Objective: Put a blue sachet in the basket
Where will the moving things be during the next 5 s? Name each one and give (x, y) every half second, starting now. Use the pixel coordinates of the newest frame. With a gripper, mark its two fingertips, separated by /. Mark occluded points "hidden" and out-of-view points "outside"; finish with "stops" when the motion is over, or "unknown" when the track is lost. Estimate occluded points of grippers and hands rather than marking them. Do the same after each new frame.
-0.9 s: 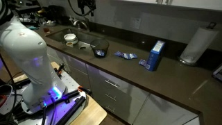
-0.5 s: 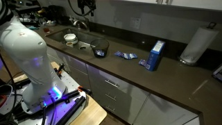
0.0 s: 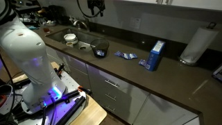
gripper: (102, 16)/(94, 15) (117, 21)/(110, 19) (121, 26)/(116, 24) (120, 30)/(116, 27) (117, 38)/(113, 34) (116, 47)/(114, 40) (116, 49)/(114, 43) (127, 51)/(123, 47) (128, 54)/(125, 51) (126, 58)/(123, 55) (125, 57)/(124, 54)

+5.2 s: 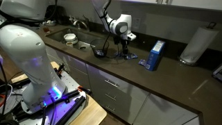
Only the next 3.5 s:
blue sachet: (127, 56) (128, 56) (128, 55) (126, 53) (123, 49) (114, 42) (103, 43) (99, 52)
gripper: (125, 57)/(124, 53) (125, 57)/(124, 53) (124, 55)/(124, 54) (123, 52)/(123, 52) (120, 50)/(120, 50) (112, 43)/(112, 43) (98, 38)/(98, 38) (98, 41)/(98, 37)

